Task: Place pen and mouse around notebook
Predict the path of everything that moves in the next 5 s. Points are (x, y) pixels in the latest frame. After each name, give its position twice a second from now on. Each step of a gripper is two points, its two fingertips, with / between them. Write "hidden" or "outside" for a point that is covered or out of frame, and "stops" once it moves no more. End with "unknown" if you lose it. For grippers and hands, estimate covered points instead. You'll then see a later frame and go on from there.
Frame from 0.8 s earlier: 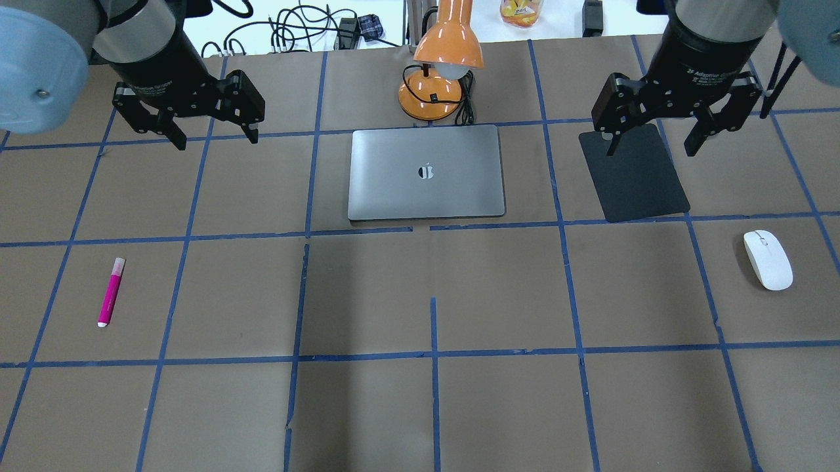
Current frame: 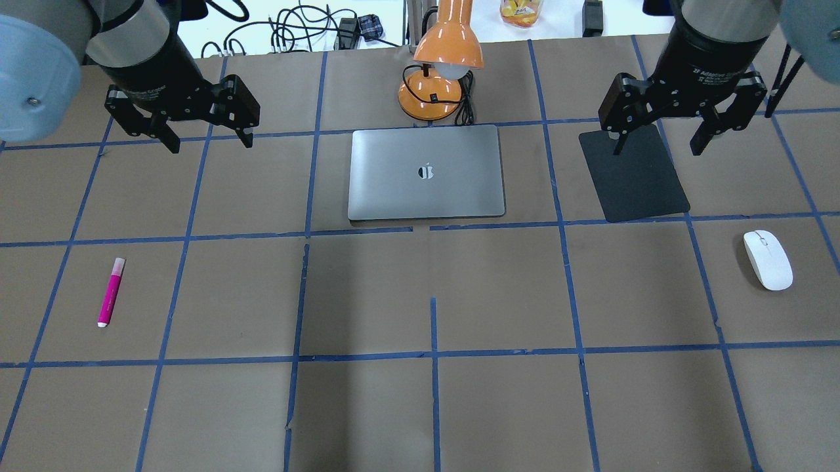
pink pen: (110, 292) (110, 292) (110, 292) (110, 292) (110, 292) (115, 292) (162, 266) (257, 264) (356, 266) (420, 275) (428, 282)
white computer mouse: (768, 260) (768, 260) (768, 260) (768, 260) (768, 260) (768, 260) (765, 261) (758, 244) (751, 225) (721, 197) (663, 167)
robot's left gripper: (177, 149)/(243, 143) (119, 171)/(183, 163) (67, 221)/(119, 221) (80, 278)/(126, 279) (97, 288)/(135, 289) (116, 290)/(124, 290) (155, 268)/(164, 264) (272, 229)/(277, 222) (374, 244)/(377, 236) (415, 279)/(417, 271) (423, 286)/(425, 278)
robot's right gripper: (633, 147)/(706, 147) (732, 146)/(796, 145) (777, 195)/(831, 188) (754, 231)/(801, 227) (742, 240)/(788, 239) (734, 252)/(779, 252) (737, 252)/(774, 252) (744, 249)/(773, 249) (746, 224)/(776, 223) (697, 188)/(727, 185) (643, 160)/(671, 157)

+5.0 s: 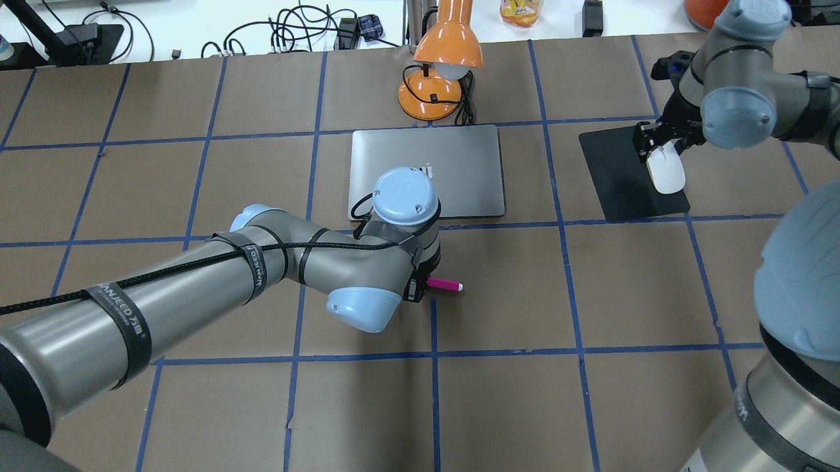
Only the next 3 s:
white computer mouse: (664, 167) (642, 169) (631, 169) stops
robot's left gripper: (423, 286)/(424, 278) (427, 284)/(430, 264) (411, 284)/(425, 241) (336, 240)/(387, 211) (242, 192)/(307, 187) (229, 189)/(295, 187) (224, 184)/(290, 182)
robot's right gripper: (645, 160)/(673, 157) (619, 162)/(646, 160) (610, 163)/(642, 161) (618, 151)/(663, 149) (654, 143)/(714, 144) (660, 140)/(733, 146) (613, 150)/(688, 156)

